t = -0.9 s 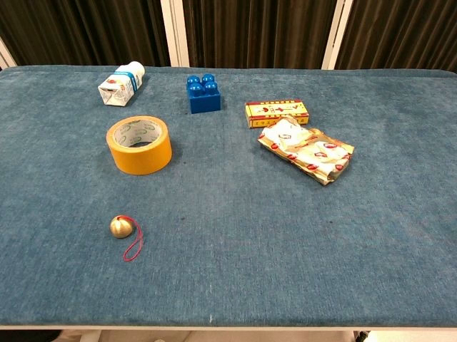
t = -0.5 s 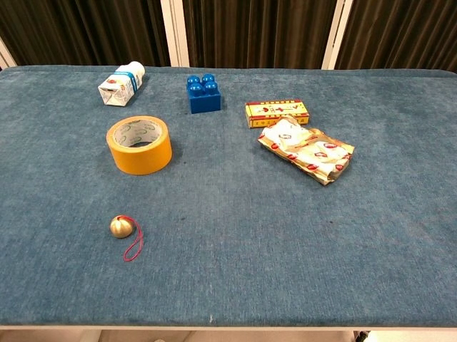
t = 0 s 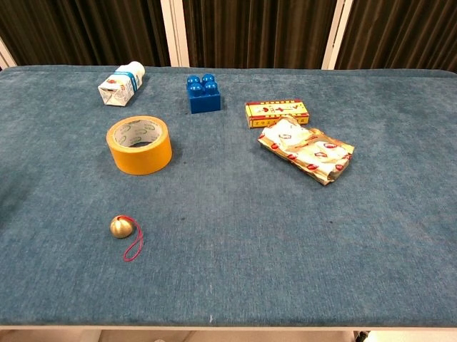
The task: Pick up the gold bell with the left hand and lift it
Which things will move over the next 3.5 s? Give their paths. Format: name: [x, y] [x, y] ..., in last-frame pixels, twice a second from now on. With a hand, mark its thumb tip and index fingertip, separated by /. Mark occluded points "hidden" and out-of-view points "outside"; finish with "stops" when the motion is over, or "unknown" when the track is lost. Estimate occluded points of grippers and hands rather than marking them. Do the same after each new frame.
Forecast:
gold bell with red cord: [122, 227] [122, 227] [122, 227] [122, 227] [122, 227] [119, 228] [110, 217] [102, 156]
left robot hand: outside [16, 217]/[60, 153] [59, 231]/[96, 180] [94, 237]/[122, 201] [104, 245]/[127, 214] [116, 242]/[129, 220] [112, 228]/[122, 210] [101, 169]/[117, 150]

